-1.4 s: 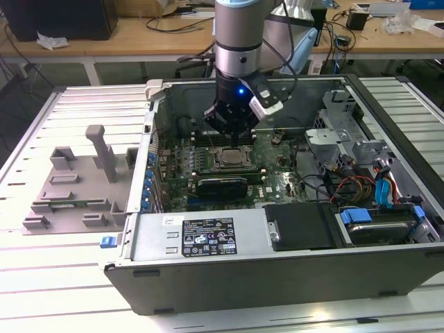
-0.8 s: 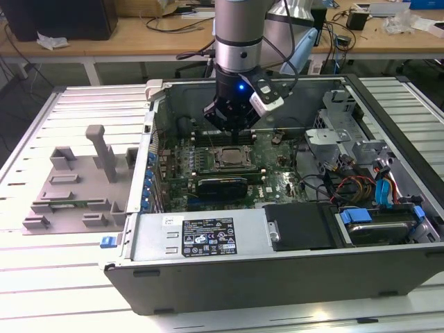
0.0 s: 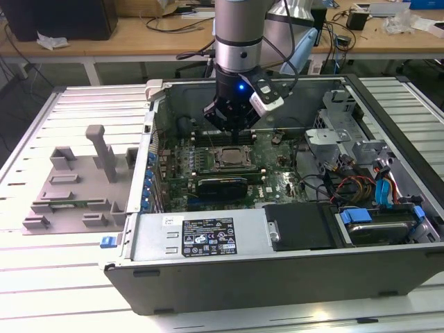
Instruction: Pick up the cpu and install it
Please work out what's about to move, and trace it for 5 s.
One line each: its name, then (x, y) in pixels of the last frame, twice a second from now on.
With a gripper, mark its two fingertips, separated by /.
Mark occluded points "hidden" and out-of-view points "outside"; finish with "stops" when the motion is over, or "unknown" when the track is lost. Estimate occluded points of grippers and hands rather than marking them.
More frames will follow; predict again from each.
thin metal socket lever with hooked end: (210, 140) (210, 140) (210, 140) (210, 140) (210, 140) (210, 140) (210, 140) (210, 140) (210, 140) (210, 140) (220, 140)
gripper: (234, 143)/(234, 143) (235, 138)/(234, 138) (232, 138)/(231, 138) (220, 138)/(220, 138) (209, 139)/(209, 139) (202, 139)/(201, 139) (200, 133)/(199, 133) (199, 129)/(198, 129) (200, 130)/(200, 130) (203, 130)/(203, 130) (213, 130)/(213, 130)

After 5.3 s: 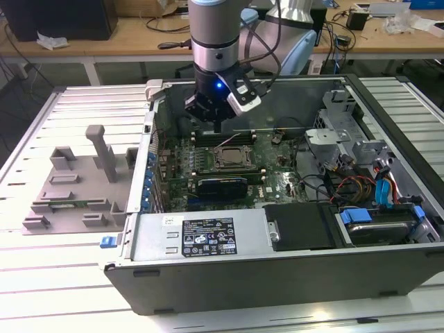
gripper: (219, 131)/(219, 131) (219, 131)/(219, 131) (219, 134)/(219, 134) (222, 138)/(221, 138) (225, 139)/(224, 139) (226, 139)/(226, 139) (228, 140)/(227, 140) (231, 139)/(231, 139) stops

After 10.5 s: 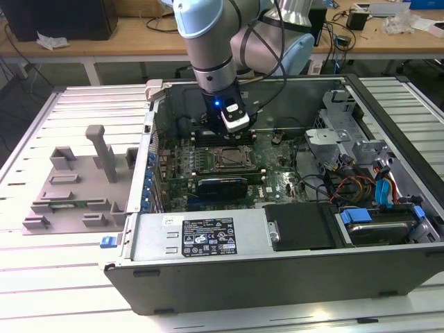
gripper: (236, 145)/(236, 145) (237, 146)/(236, 146) (237, 146)/(236, 146) (237, 143)/(237, 143) (237, 139)/(237, 139) (233, 144)/(233, 144) (226, 147)/(226, 147) (227, 153)/(226, 153) (230, 155)/(230, 155) (233, 153)/(233, 153) (233, 147)/(233, 147)

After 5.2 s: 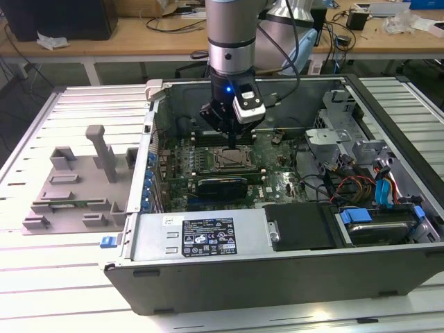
gripper: (233, 146)/(233, 146) (233, 146)/(233, 146) (233, 146)/(233, 146) (233, 146)/(233, 146) (234, 153)/(234, 153) (235, 157)/(234, 157) (234, 159)/(234, 159) (234, 160)/(234, 160) (232, 161)/(232, 161) stops

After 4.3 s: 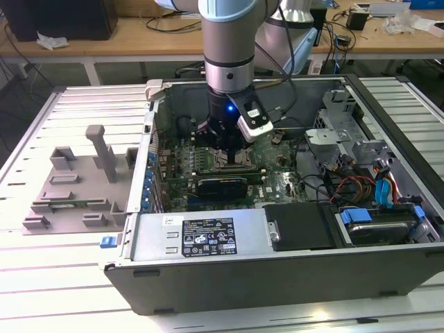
gripper: (231, 162)/(231, 162) (231, 162)/(231, 162) (231, 163)/(231, 163) (230, 164)/(230, 164) (228, 164)/(228, 164) (225, 165)/(225, 165) (223, 166)/(222, 166) stops

